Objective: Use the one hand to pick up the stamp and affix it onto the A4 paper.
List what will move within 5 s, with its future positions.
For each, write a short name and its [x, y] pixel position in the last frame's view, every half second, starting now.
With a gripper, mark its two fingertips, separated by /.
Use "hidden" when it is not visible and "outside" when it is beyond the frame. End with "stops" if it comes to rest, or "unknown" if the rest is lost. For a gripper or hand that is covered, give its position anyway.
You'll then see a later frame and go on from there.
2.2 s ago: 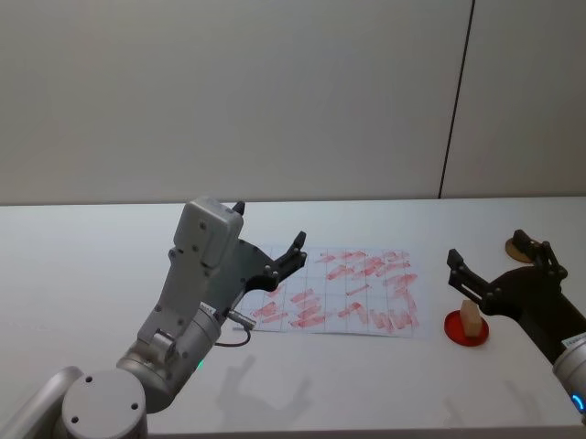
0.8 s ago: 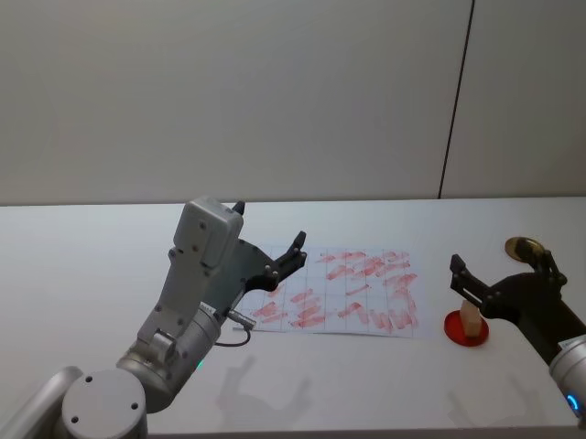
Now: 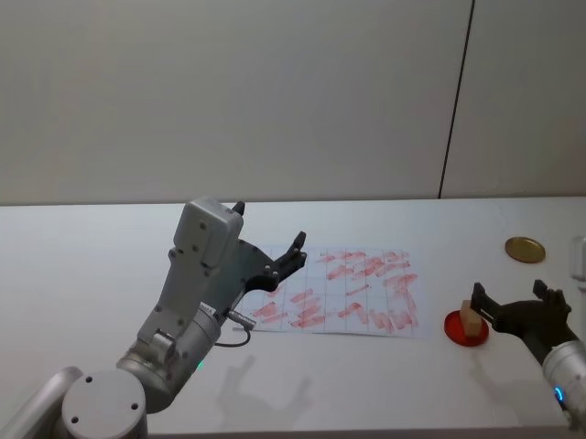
wooden block stamp: [471, 318] [471, 318] [471, 318] [472, 318] [474, 317] [471, 316] [461, 287] [429, 285] [403, 292] [387, 296] [380, 296]
robot's right gripper: [473, 288]/[530, 283] [466, 296]/[520, 294] [454, 308]/[507, 307] [458, 316]/[497, 315] [467, 315]/[480, 315] [463, 314]/[476, 314] [453, 285]/[465, 284] [421, 277]/[434, 275] [396, 293]/[409, 291] [381, 291]/[392, 289] [373, 301]/[385, 298]

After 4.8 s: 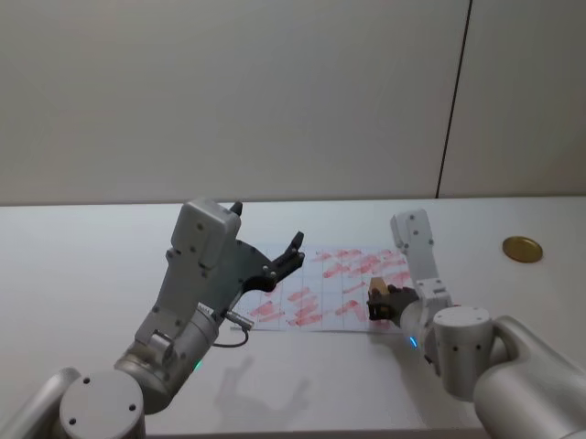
wooden block stamp: [379, 296] [380, 296] [381, 286] [389, 248] [409, 231] [447, 254] [470, 290] [471, 309] [467, 314] stops
robot's right gripper: [375, 294]/[386, 292] [373, 304]/[384, 301] [372, 296]/[383, 293] [370, 245]/[381, 243] [396, 234]/[409, 233] [438, 258]/[450, 258] [461, 301]/[474, 301] [460, 319]/[472, 319] [449, 315]/[474, 316] [443, 292]/[494, 294] [460, 262]/[516, 262]

